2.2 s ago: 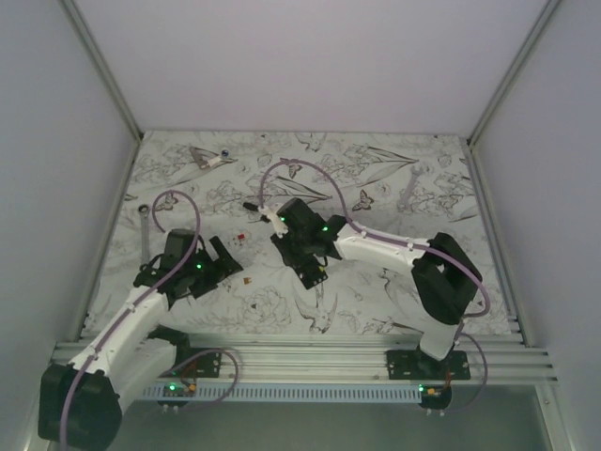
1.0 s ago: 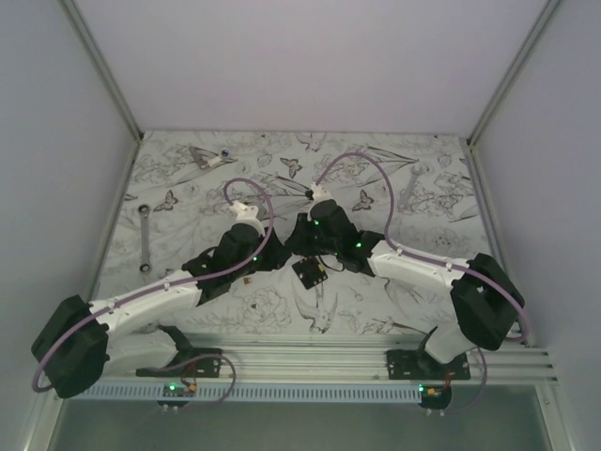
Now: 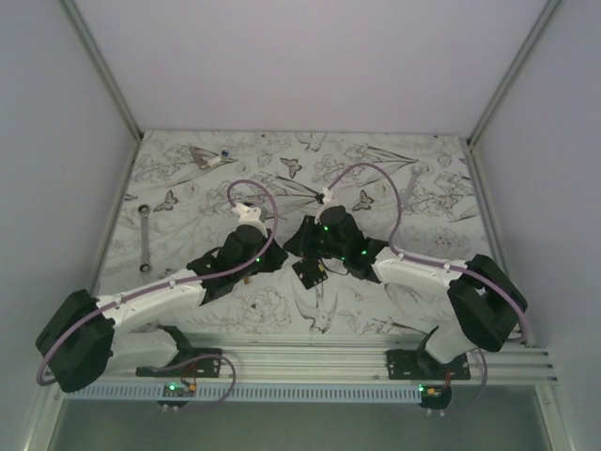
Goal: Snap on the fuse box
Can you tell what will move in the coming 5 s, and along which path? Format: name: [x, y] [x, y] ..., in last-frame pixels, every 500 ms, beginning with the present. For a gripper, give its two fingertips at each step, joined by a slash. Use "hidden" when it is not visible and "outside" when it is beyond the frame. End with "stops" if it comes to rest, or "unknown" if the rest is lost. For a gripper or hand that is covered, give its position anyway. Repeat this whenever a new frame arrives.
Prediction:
robot's left gripper: [286, 253]/[286, 253] [285, 252]/[285, 252] [283, 251]/[284, 251] [295, 264]/[295, 264] [298, 269]/[298, 269] [290, 260]/[295, 265] [259, 264]/[278, 264] [238, 265]/[266, 261] [233, 267]/[262, 262] stops
robot's right gripper: [284, 246]/[288, 247] [281, 244]/[291, 244] [295, 246]/[303, 237] [297, 265]/[297, 253] [299, 264]/[298, 262] [304, 252]/[304, 252] [312, 253]/[313, 253] [309, 260]/[309, 260] stops

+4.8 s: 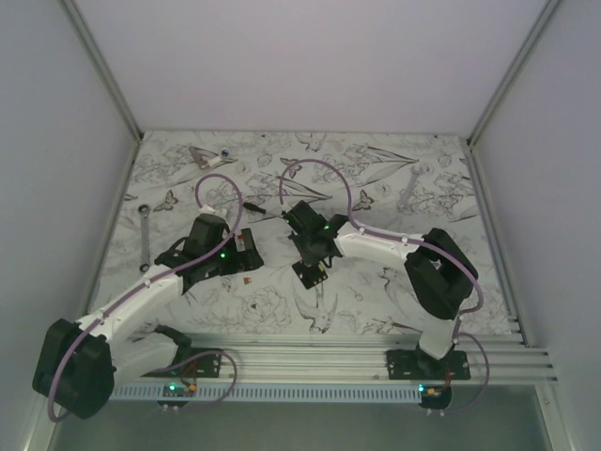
robot's left gripper: [233, 267]/[262, 261] [233, 267]/[262, 261] [233, 267]/[262, 261] [233, 266]/[262, 260] [233, 265]/[262, 259] [230, 269]/[259, 263] [227, 274]/[254, 269] [227, 272]/[257, 269] [244, 270]/[273, 265] [254, 266]/[281, 260] [255, 266]/[282, 259]
robot's right gripper: [309, 259]/[309, 259] [310, 260]/[310, 260] [310, 260]/[310, 260] [308, 257]/[308, 257] [305, 255]/[311, 252] [292, 241]/[306, 233] [298, 258]/[322, 241] [304, 250]/[320, 240] [305, 255]/[311, 252] stops

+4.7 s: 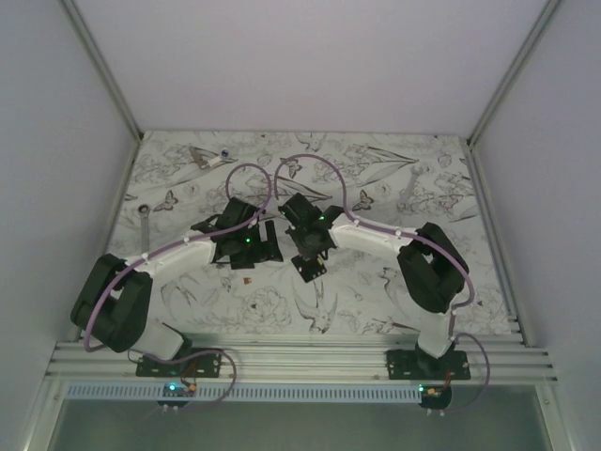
orange blade fuse: [247, 280] [247, 280] [247, 280] [247, 280] [247, 280] [247, 280] [250, 280] [254, 279] [258, 279] stops
robot's left gripper: [255, 266]/[282, 259] [255, 265]/[282, 259] [253, 266]/[281, 259] [252, 265]/[279, 258] [247, 266]/[275, 260] [233, 276]/[253, 273] [239, 277]/[247, 276] [244, 279]/[252, 278] [274, 271]/[282, 272] [249, 272]/[272, 268] [248, 279]/[265, 273]
robot's right gripper: [308, 254]/[308, 254] [308, 254]/[308, 254] [307, 252]/[307, 252] [305, 253]/[310, 249] [304, 254]/[318, 244] [306, 255]/[333, 239] [308, 255]/[335, 239] [310, 256]/[337, 240] [314, 255]/[342, 239] [314, 254]/[343, 238] [318, 258]/[346, 242]

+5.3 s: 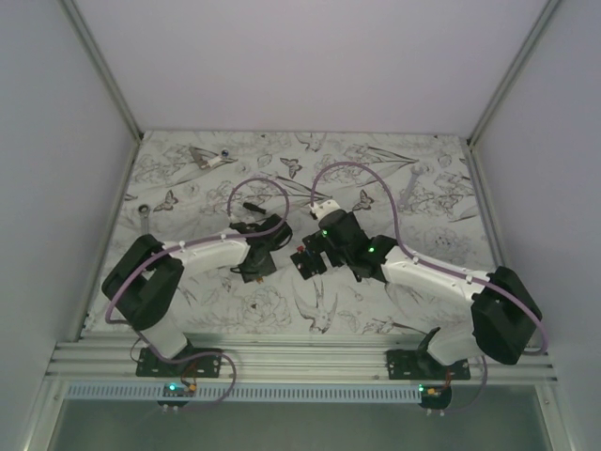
robot's left gripper: [253, 278]/[265, 274] [255, 279]/[262, 276] [258, 274]/[264, 272] [272, 259]/[278, 260] [289, 256]/[293, 260] [296, 254]/[300, 258] [297, 255]/[301, 259] [296, 256]/[300, 260] [296, 252]/[300, 256] [277, 240]/[296, 250] [260, 258]/[287, 258]
robot's right gripper: [318, 258]/[346, 241] [319, 257]/[346, 241] [318, 256]/[346, 240] [313, 247]/[335, 240] [298, 249]/[310, 247] [296, 251]/[302, 251] [295, 255]/[299, 254] [294, 257]/[296, 256] [295, 254]/[295, 254] [306, 247]/[306, 247] [313, 254]/[313, 254]

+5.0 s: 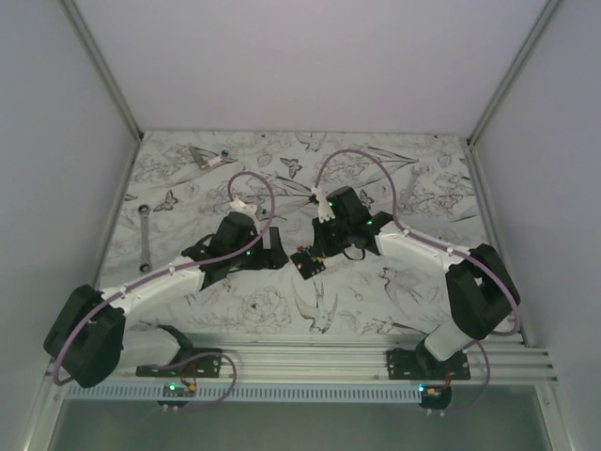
robot's left gripper: [260, 258]/[287, 258] [256, 262]/[284, 258] [255, 263]/[283, 259] [255, 262]/[284, 258] [255, 262]/[284, 258] [256, 263]/[284, 259] [256, 263]/[284, 258] [255, 263]/[284, 258] [246, 260]/[276, 254] [233, 248]/[258, 242] [237, 237]/[252, 234]
robot's right gripper: [313, 254]/[313, 254] [314, 259]/[314, 259] [313, 256]/[313, 256] [314, 257]/[314, 257] [312, 257]/[312, 257] [312, 258]/[312, 258] [314, 260]/[314, 260] [313, 258]/[313, 258] [301, 246]/[313, 239] [294, 250]/[318, 235] [310, 250]/[336, 236]

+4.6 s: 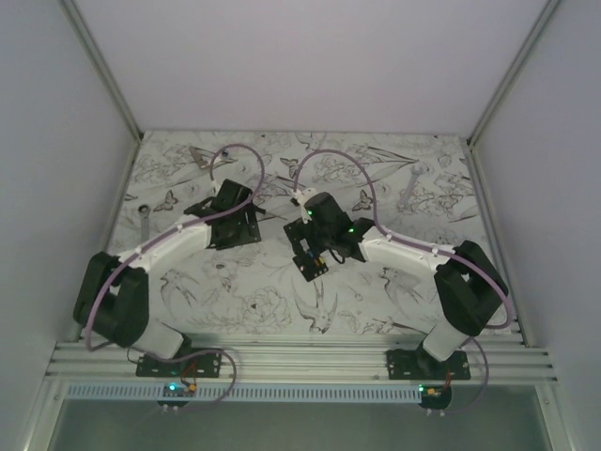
robot's left gripper: [234, 245]/[256, 240] [236, 238]/[251, 235] [236, 238]/[246, 236] [237, 236]/[245, 234] [240, 235]/[246, 234] [249, 237]/[254, 236] [273, 240]/[278, 242] [289, 244]/[293, 247] [291, 242]/[296, 244] [299, 232]/[304, 232] [302, 232]/[307, 231]
robot's right gripper: [295, 250]/[320, 235] [309, 249]/[336, 234] [311, 251]/[338, 237] [311, 251]/[338, 237] [311, 251]/[338, 237] [313, 246]/[340, 234] [310, 235]/[330, 230] [305, 240]/[319, 237] [307, 245]/[317, 243] [301, 253]/[310, 246] [301, 242]/[307, 236]

